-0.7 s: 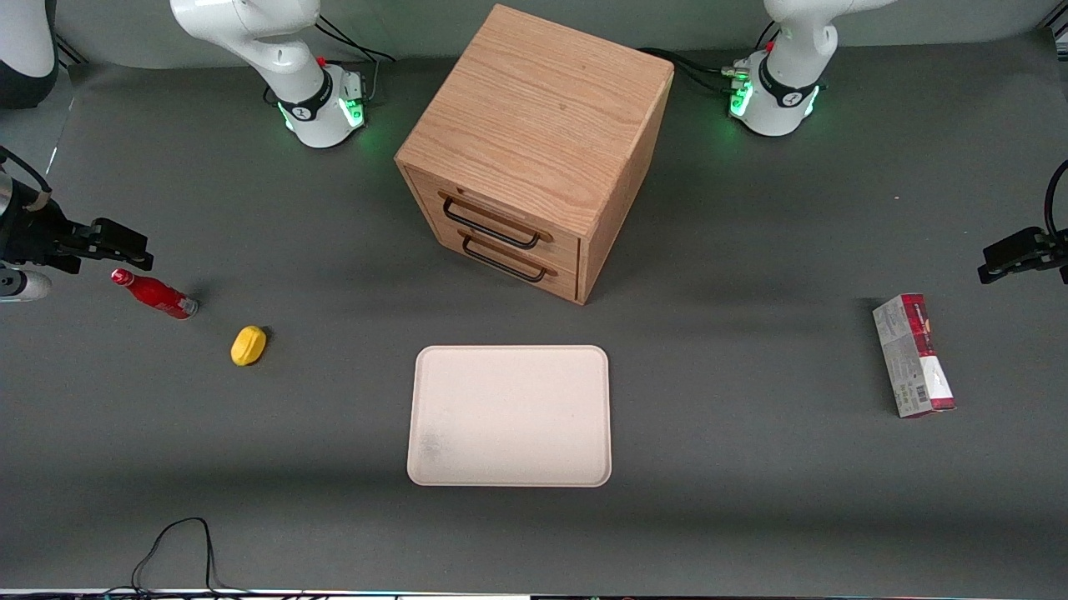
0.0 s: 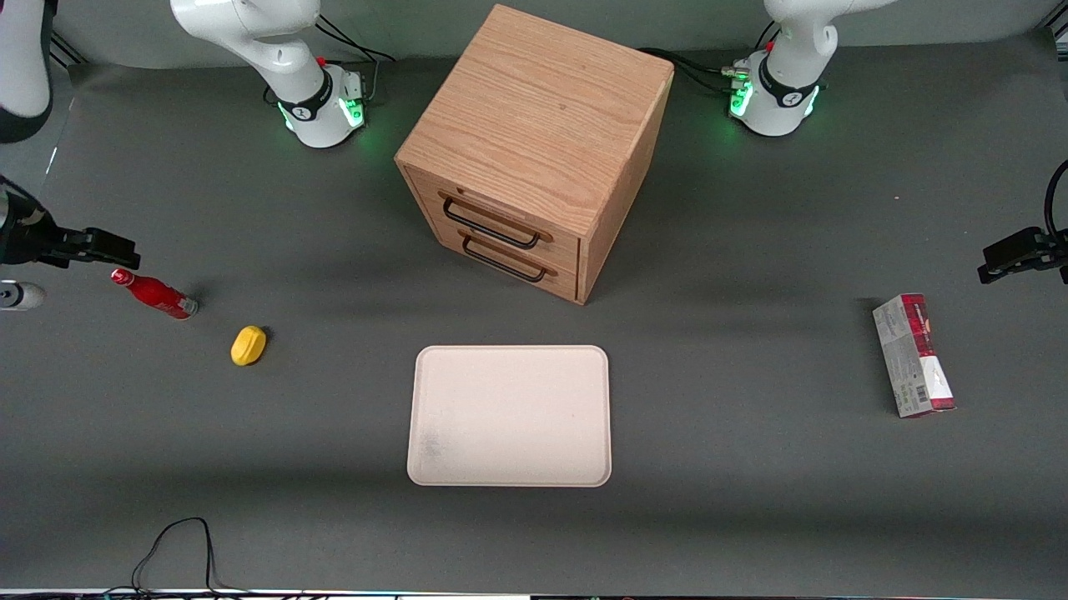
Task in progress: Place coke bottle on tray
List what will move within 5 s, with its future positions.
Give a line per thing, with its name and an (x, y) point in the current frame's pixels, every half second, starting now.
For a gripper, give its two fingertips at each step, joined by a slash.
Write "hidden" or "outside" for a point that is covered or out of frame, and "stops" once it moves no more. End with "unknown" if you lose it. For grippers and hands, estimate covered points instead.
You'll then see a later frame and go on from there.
red coke bottle: (157, 295) (157, 295) (157, 295) (157, 295) (157, 295) (156, 296) (151, 306) (167, 335) (260, 360) (328, 383) (372, 404)
gripper: (69, 262)/(132, 263) (54, 274)/(107, 271) (87, 273)/(133, 268) (98, 282)/(143, 278) (118, 290)/(156, 286) (128, 290)/(147, 287) (119, 296)/(137, 294) (99, 328)/(122, 326) (175, 337)/(202, 337) (346, 404)/(371, 405) (398, 433)/(420, 433)

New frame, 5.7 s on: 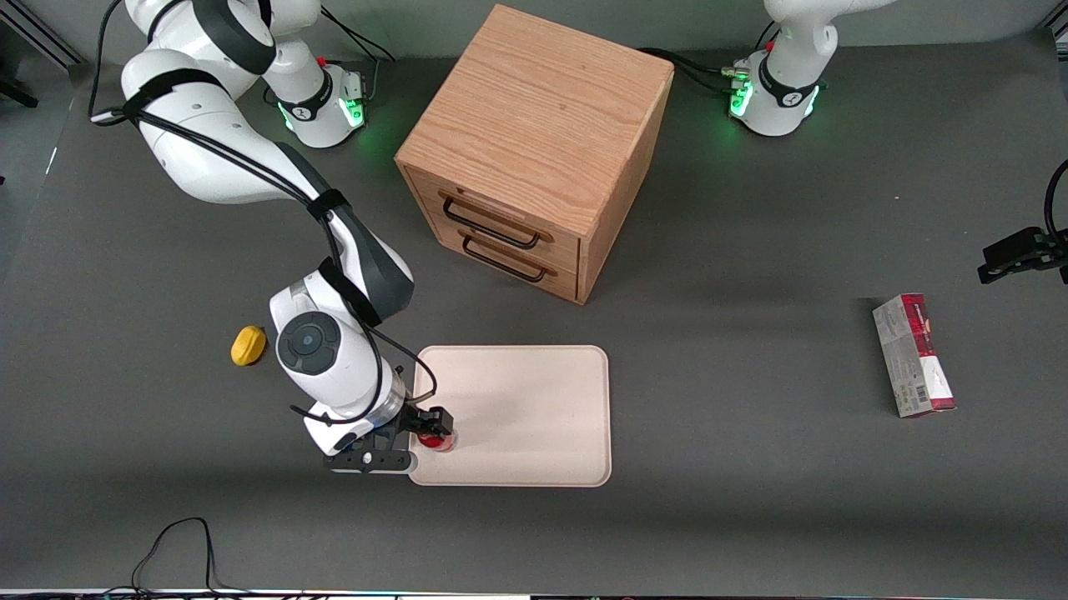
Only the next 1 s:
gripper: (396, 435)/(440, 436) (319, 419)/(376, 422) (152, 333)/(213, 333)

